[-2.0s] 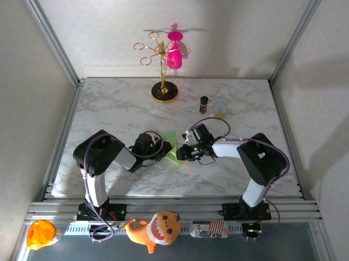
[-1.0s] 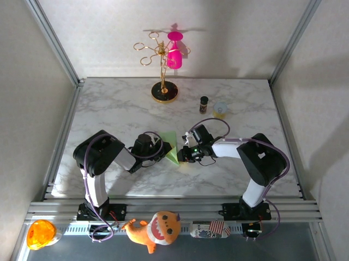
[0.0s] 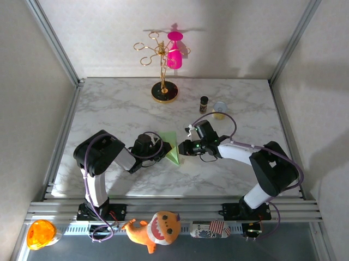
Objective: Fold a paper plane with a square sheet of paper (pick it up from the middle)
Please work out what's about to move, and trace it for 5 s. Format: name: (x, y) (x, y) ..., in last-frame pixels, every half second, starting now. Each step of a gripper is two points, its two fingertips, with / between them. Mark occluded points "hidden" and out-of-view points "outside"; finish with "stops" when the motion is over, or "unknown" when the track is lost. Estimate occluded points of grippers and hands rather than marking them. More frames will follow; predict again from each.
robot's right gripper: (178, 151)/(180, 151) (174, 157)/(175, 157) (174, 159)/(175, 159) (175, 160)/(176, 160) (174, 156)/(175, 156) (174, 162)/(176, 162) (174, 164)/(175, 164) (173, 162)/(175, 163) (175, 163)/(177, 163) stops

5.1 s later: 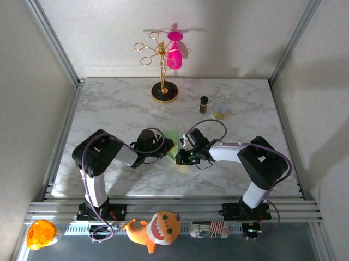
robot's left gripper: (174, 147)/(175, 145) (176, 138)/(178, 136) (175, 142)/(176, 141) (174, 143)/(176, 142) (175, 143)/(176, 142) (174, 142)/(176, 142) (174, 142)/(175, 141) (173, 143)/(174, 143) (172, 145)/(172, 145) (166, 138)/(167, 138) (152, 129)/(153, 129)
robot's right gripper: (176, 162)/(178, 163) (177, 163)/(179, 163) (178, 164)/(180, 164) (178, 163)/(180, 163) (178, 152)/(180, 152) (176, 155)/(178, 155) (177, 156)/(179, 156) stops

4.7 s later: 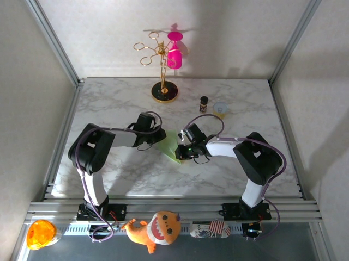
robot's left gripper: (164, 136)/(165, 135) (151, 126)/(152, 125) (170, 137)/(171, 136) (167, 139)/(167, 139) (167, 139)/(167, 139) (167, 139)/(167, 139) (166, 139)/(167, 139) (166, 139)/(166, 139) (166, 139)/(166, 139) (167, 139)/(167, 139) (165, 128)/(169, 125)
robot's right gripper: (177, 157)/(179, 157) (178, 157)/(180, 157) (178, 157)/(180, 157) (177, 155)/(179, 155) (170, 147)/(170, 147) (171, 149)/(171, 149) (173, 152)/(173, 152) (177, 157)/(177, 157) (182, 159)/(182, 159) (186, 163)/(186, 163) (181, 147)/(185, 147)

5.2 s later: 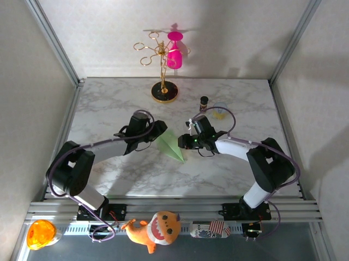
green folded paper: (170, 144) (170, 144) (171, 144) (170, 143) (163, 136) (147, 124) (149, 129) (155, 136) (159, 138) (161, 137) (171, 139)
robot's left gripper: (161, 131)/(166, 127) (162, 142)/(166, 136) (167, 139)/(171, 135) (171, 137)/(172, 135) (165, 130)/(165, 130) (152, 114)/(152, 114) (157, 130)/(157, 130) (161, 132)/(166, 133) (181, 137)/(189, 136) (155, 140)/(157, 139) (162, 141)/(164, 141)
robot's right gripper: (179, 143)/(183, 144) (179, 143)/(184, 143) (180, 145)/(183, 145) (181, 146)/(183, 146) (189, 129)/(197, 130) (205, 122)/(220, 126) (210, 123)/(226, 127) (215, 123)/(231, 128) (215, 123)/(230, 129) (210, 126)/(224, 132) (206, 129)/(219, 134)

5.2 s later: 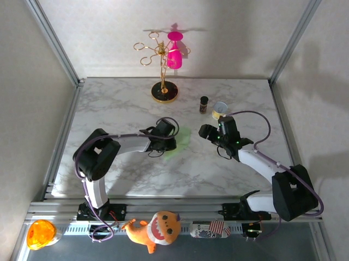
green folded paper: (177, 141) (179, 142) (181, 142) (180, 142) (179, 142) (182, 138) (187, 136) (191, 139) (193, 140) stops
robot's left gripper: (172, 145)/(174, 145) (176, 144)/(178, 144) (174, 146)/(174, 146) (173, 146)/(173, 146) (173, 145)/(173, 145) (168, 144)/(172, 143) (171, 142)/(181, 146) (180, 146)/(188, 152) (183, 149)/(187, 154) (185, 152)/(186, 153) (186, 153)/(186, 153)
robot's right gripper: (202, 130)/(214, 136) (193, 139)/(202, 146) (188, 144)/(194, 148) (184, 144)/(189, 148) (182, 144)/(185, 147) (185, 144)/(185, 144) (193, 142)/(193, 142) (194, 144)/(194, 144) (194, 143)/(194, 143) (192, 142)/(195, 145) (193, 139)/(199, 147)

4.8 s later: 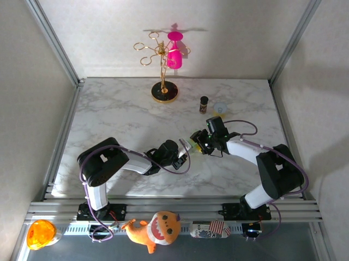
robot's right gripper: (192, 140)/(197, 147) (195, 136)/(204, 144) (194, 138)/(204, 143) (194, 143)/(204, 147) (193, 143)/(204, 147) (193, 143)/(204, 148) (192, 143)/(204, 148) (192, 140)/(204, 145) (187, 139)/(192, 141) (186, 141)/(190, 143) (185, 142)/(189, 144)

